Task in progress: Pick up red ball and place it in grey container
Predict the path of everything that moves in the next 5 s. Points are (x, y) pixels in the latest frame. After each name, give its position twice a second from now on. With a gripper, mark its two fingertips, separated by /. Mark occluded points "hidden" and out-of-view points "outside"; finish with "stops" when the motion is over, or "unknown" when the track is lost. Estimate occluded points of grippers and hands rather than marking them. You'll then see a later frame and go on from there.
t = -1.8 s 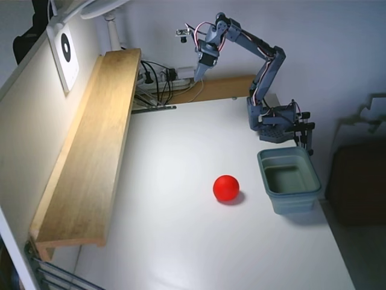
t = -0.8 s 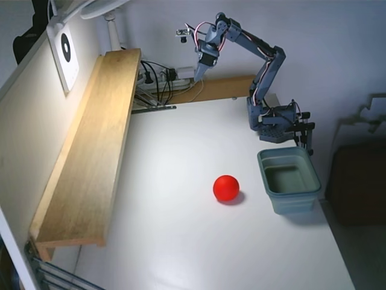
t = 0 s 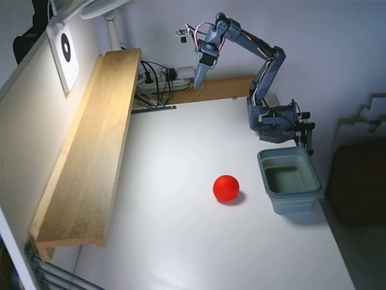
gripper: (195, 82)/(194, 88) (197, 88)/(203, 99) (210, 100)/(229, 110) (226, 106)/(251, 113) (221, 118)/(246, 125) (211, 131)/(236, 139) (215, 135)/(242, 143) (212, 140)/(239, 148) (211, 151)/(238, 159) (213, 163)/(239, 172) (214, 171)/(239, 180)

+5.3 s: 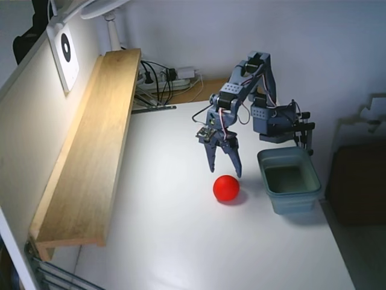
red ball: (226, 188) (226, 188) (226, 188) (225, 189) (224, 190) (222, 190) (218, 172) (218, 166) (217, 166) (219, 165) (222, 156)
gripper: (214, 173)/(240, 181) (211, 177)/(237, 186) (212, 181)/(239, 189) (213, 193)/(240, 202) (213, 203)/(231, 209) (212, 200)/(230, 206) (211, 183)/(229, 189) (210, 176)/(228, 181) (209, 176)/(227, 181) (211, 176)/(229, 181) (214, 167)/(232, 173)

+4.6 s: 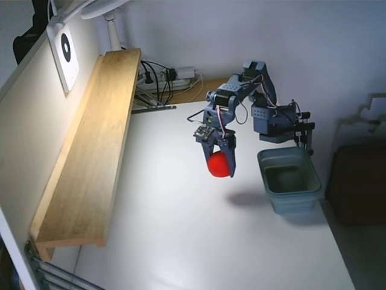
red ball: (220, 164) (222, 154) (225, 145) (247, 140) (285, 141) (286, 141) (285, 141) (292, 157) (297, 173) (295, 184) (295, 184)
gripper: (211, 174)/(229, 180) (214, 167)/(232, 173) (213, 153)/(232, 158) (237, 153)/(259, 156) (284, 155)/(308, 153) (279, 155)/(302, 154) (277, 155)/(300, 154) (274, 155)/(298, 154) (273, 153)/(307, 152) (267, 153)/(300, 153) (238, 145)/(264, 148)

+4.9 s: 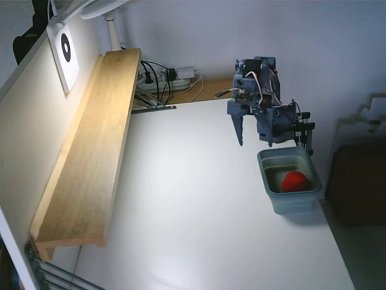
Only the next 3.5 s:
gripper: (245, 148)/(273, 151) (211, 131)/(228, 136) (192, 109)/(198, 113) (190, 92)/(191, 93) (194, 83)/(194, 84) stops

